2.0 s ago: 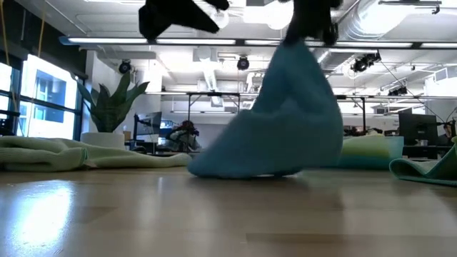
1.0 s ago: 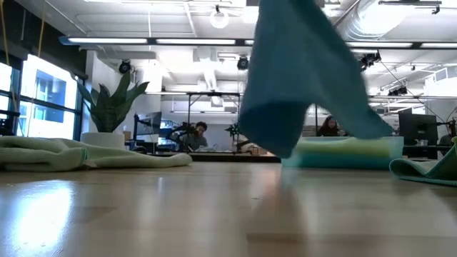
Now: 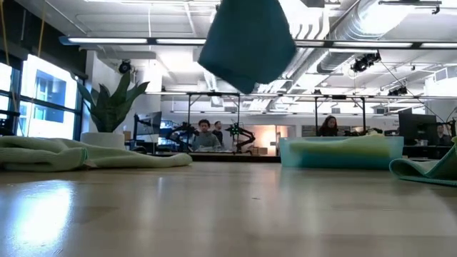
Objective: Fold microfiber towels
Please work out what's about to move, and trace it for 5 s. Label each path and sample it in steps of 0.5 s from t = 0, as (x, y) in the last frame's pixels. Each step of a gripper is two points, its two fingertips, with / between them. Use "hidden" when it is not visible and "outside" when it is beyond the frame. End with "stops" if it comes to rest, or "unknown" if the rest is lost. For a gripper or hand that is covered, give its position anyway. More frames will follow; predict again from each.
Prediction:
blue microfiber towel: (247, 34) (224, 14) (232, 15) (241, 12) (244, 12) (245, 12) (244, 11) (239, 11) (240, 12) (242, 14) (245, 20)

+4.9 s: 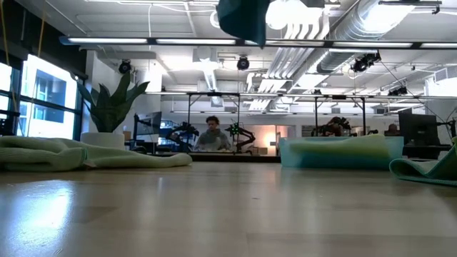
blue microfiber towel: (243, 16) (253, 36) (257, 74) (258, 116) (258, 150) (257, 149) (256, 146) (260, 136) (264, 126) (262, 117) (260, 98)
robot's left gripper: outside outside outside (281, 31)/(281, 31) (264, 62)/(264, 62) (261, 68)/(261, 68) (267, 63)/(267, 63) (267, 63)/(267, 63) (262, 44)/(262, 44) outside outside
robot's right gripper: outside outside outside outside/(327, 8) (292, 24)/(303, 45) (297, 60)/(314, 82) (299, 98)/(317, 115) (320, 126)/(329, 132) (336, 103)/(336, 103) (332, 17)/(332, 17) outside

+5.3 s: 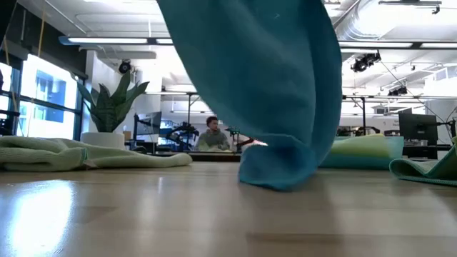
blue microfiber towel: (266, 75) (244, 80) (244, 84) (245, 87) (244, 87) (237, 85) (230, 87) (223, 94) (231, 117) (243, 146) (238, 157)
robot's left gripper: outside outside outside outside outside outside outside outside (137, 22)/(137, 22) (178, 100)/(178, 100) (172, 122)/(172, 122)
robot's right gripper: outside outside outside outside outside outside outside outside (374, 24)/(374, 24) (367, 122)/(367, 122) (329, 132)/(329, 132)

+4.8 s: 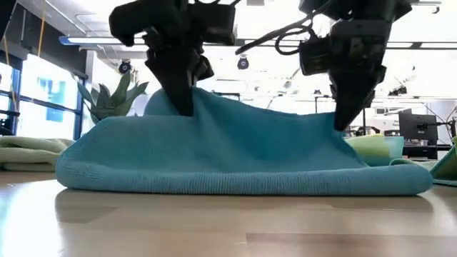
blue microfiber towel: (237, 153) (239, 161) (230, 165) (223, 166) (221, 166) (220, 167) (221, 170) (227, 172) (236, 172) (241, 172) (241, 172)
robot's left gripper: (187, 108)/(187, 108) (172, 141)/(172, 141) (175, 142)/(175, 143) (178, 141)/(178, 142) (180, 140)/(180, 140) (178, 142)/(178, 142) (176, 142)/(178, 143) (137, 138)/(142, 144) (125, 143)/(125, 144) (164, 116)/(157, 108) (184, 141)/(180, 134)
robot's right gripper: (338, 131)/(338, 131) (324, 132)/(324, 132) (317, 130)/(318, 135) (309, 156)/(309, 157) (308, 176)/(307, 175) (307, 176)/(307, 174) (306, 175)/(306, 175) (307, 176)/(311, 175) (303, 138)/(309, 141) (358, 115)/(371, 127) (353, 122)/(377, 142)

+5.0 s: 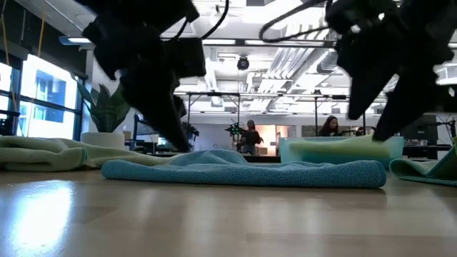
blue microfiber towel: (241, 172) (239, 172) (234, 173) (232, 173) (227, 171) (222, 168) (217, 165) (194, 166) (154, 161) (124, 146) (115, 152)
robot's left gripper: (184, 141)/(180, 134) (158, 164)/(157, 159) (150, 164)/(148, 158) (153, 162)/(150, 156) (150, 163)/(149, 155) (145, 163)/(144, 154) (132, 164)/(131, 151) (110, 99)/(107, 82) (88, 62)/(86, 42) (72, 49)/(70, 27) (60, 41)/(57, 16)
robot's right gripper: (353, 122)/(377, 142) (358, 152)/(385, 173) (345, 167)/(378, 190) (341, 172)/(372, 192) (363, 186)/(365, 187) (335, 138)/(335, 138) (268, 124)/(268, 124) (206, 131)/(206, 131) (142, 113)/(142, 113) (125, 106)/(125, 106) (102, 73)/(102, 73)

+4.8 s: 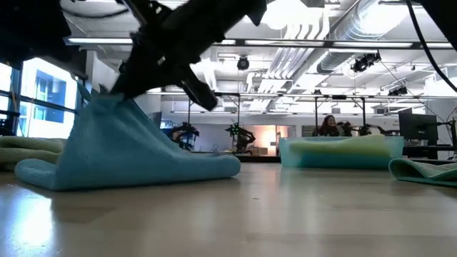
blue microfiber towel: (121, 151) (106, 153) (110, 161) (113, 168) (114, 169) (114, 169) (122, 170) (130, 171) (130, 171) (148, 170) (184, 158)
robot's left gripper: (65, 45)/(62, 21) (48, 35)/(44, 7) (42, 29)/outside (41, 30)/outside (54, 55)/(52, 34) (55, 110)/(57, 100) (82, 168)/(88, 166) (121, 160)/(129, 151) (145, 171)/(154, 163) (160, 167)/(168, 158) (182, 54)/(184, 29)
robot's right gripper: (112, 97)/(112, 97) (105, 105)/(105, 105) (88, 112)/(88, 112) (89, 103)/(106, 118) (174, 109)/(186, 117) (206, 119)/(223, 141) (205, 137)/(224, 161) (211, 157)/(236, 182) (199, 159)/(220, 184) (212, 174)/(214, 175) (227, 143)/(227, 143)

